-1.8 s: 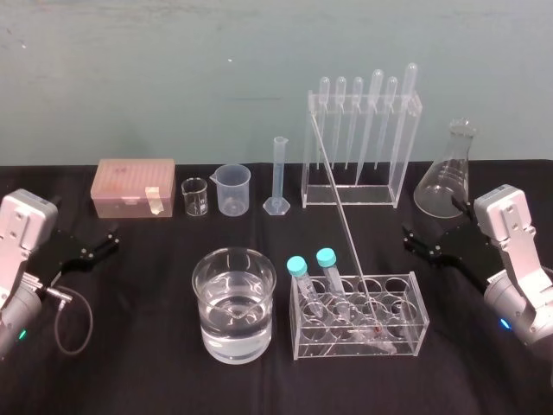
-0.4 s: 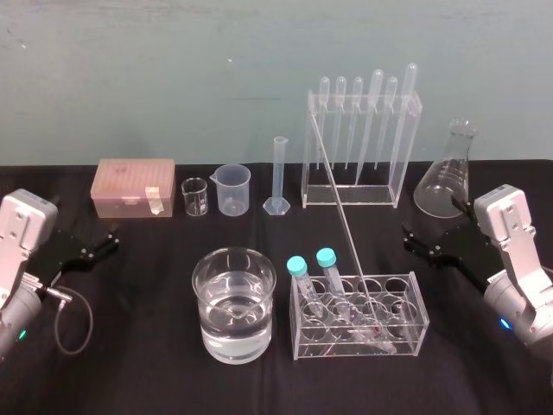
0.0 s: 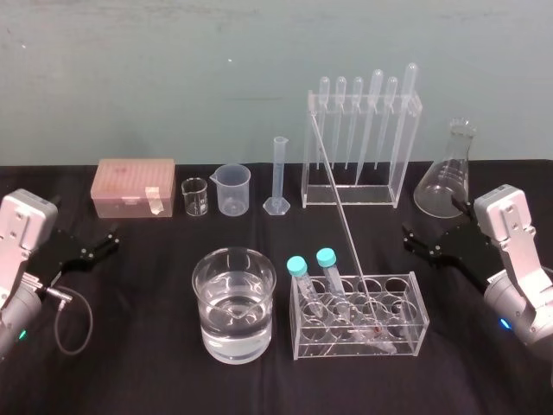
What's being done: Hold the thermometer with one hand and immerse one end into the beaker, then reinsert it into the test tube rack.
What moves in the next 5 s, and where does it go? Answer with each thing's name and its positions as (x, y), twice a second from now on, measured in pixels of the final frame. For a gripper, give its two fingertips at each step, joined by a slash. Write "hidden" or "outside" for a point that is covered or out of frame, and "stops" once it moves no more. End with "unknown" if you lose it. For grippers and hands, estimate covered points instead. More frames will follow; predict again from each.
glass thermometer with red bulb: (345, 223) (345, 223) (345, 223) (345, 223) (345, 223) (345, 223) (345, 223) (345, 214) (358, 176) (369, 92) (309, 66)
robot's right gripper: (397, 221)/(443, 196) (388, 202)/(432, 180) (361, 193)/(397, 173) (308, 186)/(342, 165) (290, 180)/(325, 158) (294, 178)/(323, 160) (304, 173)/(316, 165) (312, 171)/(315, 169) (330, 131)/(333, 129) (378, 17)/(381, 15) outside

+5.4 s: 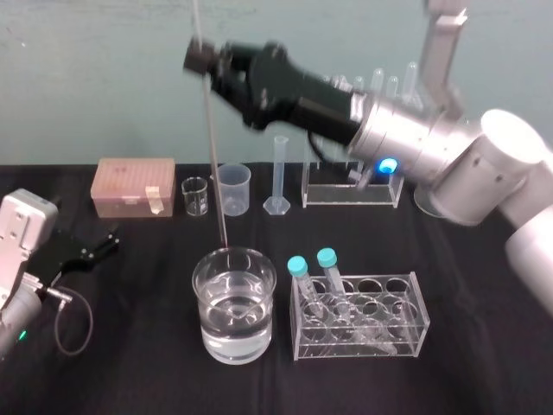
glass thermometer with red bulb: (209, 118) (211, 176) (214, 224) (218, 231) (220, 231) (221, 230) (221, 231) stops
robot's right gripper: (175, 61)/(177, 58) (179, 149)/(180, 145) (186, 181)/(188, 178) (189, 187)/(191, 183) (193, 187)/(194, 184) (194, 187)/(195, 183) (194, 188)/(195, 184) (194, 188)/(196, 185) stops

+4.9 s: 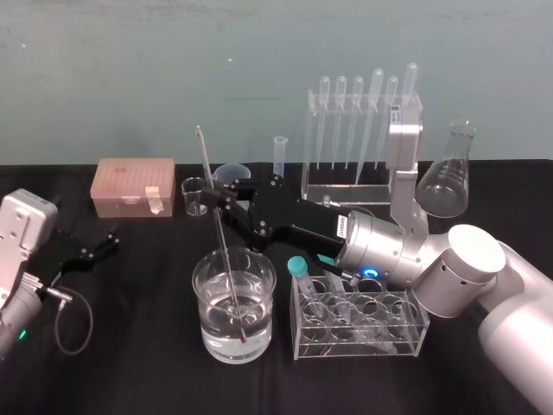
glass thermometer with red bulb: (221, 234) (220, 236) (221, 236) (223, 235) (223, 234) (223, 234) (221, 236) (222, 236) (228, 191) (272, 93) (364, 68)
robot's right gripper: (193, 191)/(195, 188) (192, 194)/(194, 190) (193, 193)/(195, 190) (195, 192)/(196, 189) (196, 191)/(197, 188) (195, 192)/(197, 188) (194, 193)/(196, 190) (195, 193)/(196, 190) (200, 162)/(202, 158) outside (366, 8)/(369, 5)

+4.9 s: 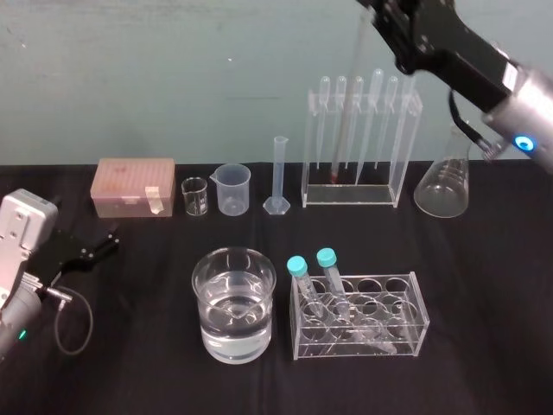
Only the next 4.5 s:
glass thermometer with red bulb: (356, 50) (397, 142) (387, 168) (376, 194) (368, 213) (364, 222) (357, 222) (347, 223) stops
robot's right gripper: outside (385, 93)/(387, 90) (379, 117)/(382, 115) (364, 145)/(366, 142) (350, 167)/(352, 165) (344, 175)/(346, 173) (340, 176)/(346, 169) (331, 183)/(351, 160) (338, 163)/(370, 134) (422, 177)/(469, 163)

